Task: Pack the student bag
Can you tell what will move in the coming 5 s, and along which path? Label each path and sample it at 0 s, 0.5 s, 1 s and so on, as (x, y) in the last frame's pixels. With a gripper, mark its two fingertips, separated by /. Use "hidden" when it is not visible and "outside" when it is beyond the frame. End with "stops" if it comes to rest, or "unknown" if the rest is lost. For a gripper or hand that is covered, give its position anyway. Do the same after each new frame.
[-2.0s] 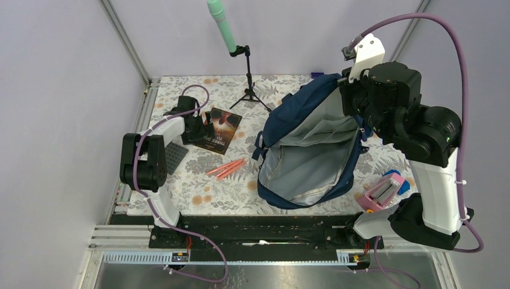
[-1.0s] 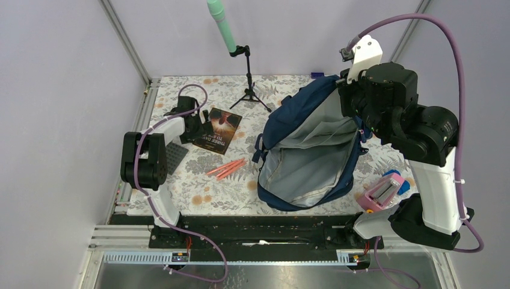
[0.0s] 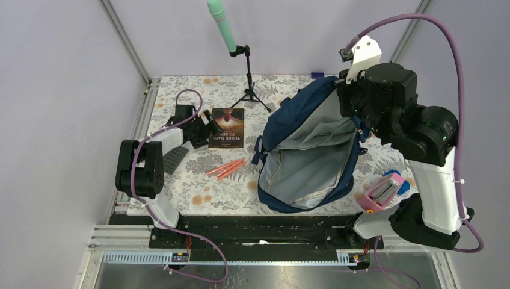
navy blue backpack: (311, 148) (311, 148) (310, 148) (310, 148) (310, 148) (310, 148) (311, 145) (315, 132) (307, 110) (319, 87) (323, 89)
dark 'Three Days to See' book: (226, 128) (229, 128) (231, 127) (236, 126) (240, 125) (243, 124) (245, 123) (231, 125) (220, 126) stops
robot's left gripper: (209, 142)/(223, 132) (212, 139)/(223, 127) (216, 134)/(225, 124) (224, 135)/(232, 124) (230, 132)/(237, 122) (239, 132)/(242, 127) (240, 126)/(240, 126) (223, 121)/(223, 121) (213, 118)/(213, 118) stops
robot's right gripper: (339, 89)/(339, 89) (339, 90)/(339, 90) (337, 89)/(337, 89) (336, 89)/(336, 89) (337, 89)/(337, 89) (337, 89)/(337, 89) (338, 88)/(338, 88) (338, 85)/(338, 85) (339, 53)/(339, 53) (360, 32)/(360, 32) (348, 54)/(348, 54)

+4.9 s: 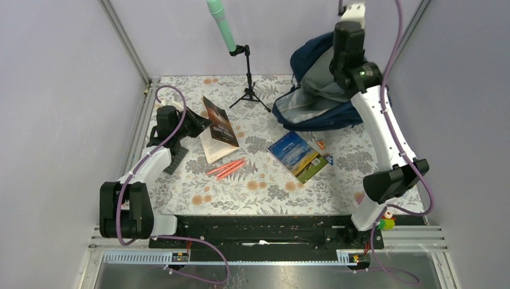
navy blue backpack: (325, 88) (310, 96) (305, 107) (304, 113) (304, 118) stops
dark 'Three Days to See' book: (218, 129) (218, 129) (218, 130) (220, 128) (223, 120) (239, 124) (252, 128) (261, 129) (269, 130) (271, 134) (270, 138)
robot's left gripper: (212, 122)/(212, 122) (211, 121)/(211, 121) (210, 123)/(210, 123) (212, 124)/(212, 124) (212, 116)/(212, 116) (226, 111)/(226, 111) (240, 115)/(240, 115) (241, 112)/(241, 112) (258, 109)/(258, 109) (267, 119)/(267, 119) (263, 125)/(263, 125)
robot's right gripper: (353, 46)/(353, 46) (331, 71)/(331, 71) (306, 100)/(306, 100) (299, 120)/(309, 117) (297, 121)/(316, 122) (263, 132)/(272, 136) (264, 132)/(268, 137) (270, 127)/(275, 134) (281, 140)/(290, 149) (282, 148)/(292, 157) (279, 143)/(284, 149)

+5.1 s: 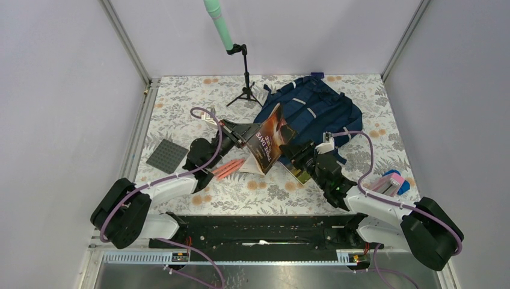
dark 'Three Days to See' book: (269, 140) (273, 141) (276, 144) (274, 146) (271, 147) (266, 146) (267, 148) (316, 131) (334, 144) (330, 157) (320, 169)
robot's left gripper: (261, 124)/(261, 124) (261, 134)/(262, 128) (252, 143)/(264, 140) (262, 142)/(270, 141) (265, 143)/(269, 145) (265, 147)/(265, 147) (265, 149)/(265, 149) (251, 126)/(266, 134) (262, 141)/(272, 160) (267, 141)/(274, 159) (277, 137)/(278, 137)
robot's right gripper: (281, 145)/(283, 147) (286, 142)/(287, 143) (290, 138)/(291, 138) (288, 141)/(289, 141) (287, 138)/(288, 139) (286, 138)/(287, 138) (269, 153)/(272, 152) (313, 135)/(314, 135) (336, 146)/(337, 146) (329, 159)/(330, 159) (324, 173)/(325, 173)

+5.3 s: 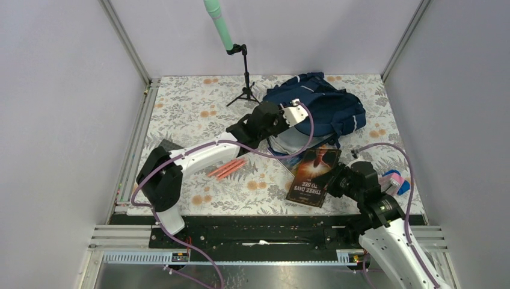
dark 'Three Days to See' book: (313, 177) (299, 160) (300, 148) (297, 140) (293, 135) (294, 143) (294, 144) (300, 134) (306, 129) (309, 135) (308, 133)
robot's left gripper: (286, 118)/(287, 119) (288, 117)/(289, 118) (290, 117)/(291, 118) (291, 117)/(291, 118) (293, 109)/(293, 110) stops
robot's right gripper: (313, 180)/(313, 180) (297, 161)/(297, 161) (300, 146)/(300, 146) (309, 139)/(309, 139) (300, 139)/(300, 139) (294, 144)/(295, 144) (295, 145)/(296, 146) (304, 123)/(309, 132) (299, 129)/(312, 142) (302, 152)/(319, 159) (299, 158)/(315, 153)

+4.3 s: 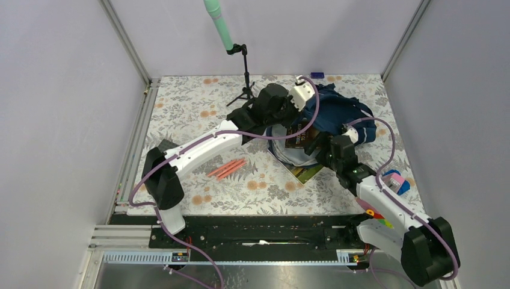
navy blue backpack: (319, 122) (319, 121) (319, 121) (319, 117) (319, 113) stops
dark 'Three Days to See' book: (309, 136) (308, 133) (308, 133) (309, 129) (311, 124) stops
robot's left gripper: (298, 111)/(299, 112) (295, 109)/(295, 110) (296, 109)/(296, 110) (296, 112)/(297, 113) (286, 99)/(302, 118) (260, 127)/(279, 138) (254, 138)/(271, 138) (262, 147)/(276, 144) (267, 147)/(277, 144) (268, 147)/(277, 144) (272, 148)/(281, 145)
robot's right gripper: (305, 146)/(322, 156) (298, 158)/(314, 157) (310, 145)/(329, 136) (309, 128)/(330, 117) (329, 104)/(329, 104) (339, 89)/(339, 89) stops

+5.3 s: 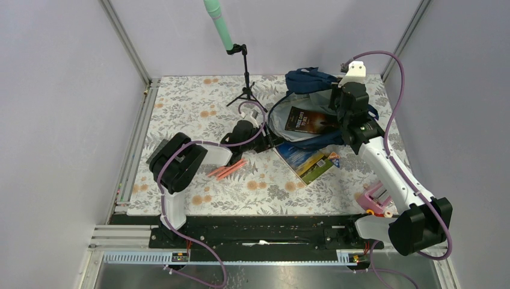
navy blue backpack: (320, 110) (320, 110) (320, 110) (320, 111) (320, 113) (320, 117) (321, 119) stops
book with blue and green landscape cover: (304, 158) (305, 158) (305, 159) (301, 160) (297, 162) (290, 164) (286, 165) (284, 165) (280, 165) (273, 165) (266, 166)
robot's left gripper: (275, 145)/(283, 142) (279, 145)/(285, 142) (283, 147)/(285, 146) (282, 150)/(282, 150) (273, 150)/(273, 150) (270, 152)/(270, 152) (265, 153)/(265, 153) (265, 152)/(265, 152) (264, 152)/(264, 152) (236, 141)/(252, 143) (227, 144)/(244, 149)
robot's right gripper: (337, 90)/(337, 90) (336, 90)/(336, 90) (336, 90)/(336, 90) (336, 90)/(336, 90) (335, 93)/(335, 93) (327, 104)/(335, 104) (303, 142)/(325, 137) (266, 173)/(283, 158) (278, 163)/(278, 163) (280, 154)/(280, 154) (280, 158)/(280, 158)

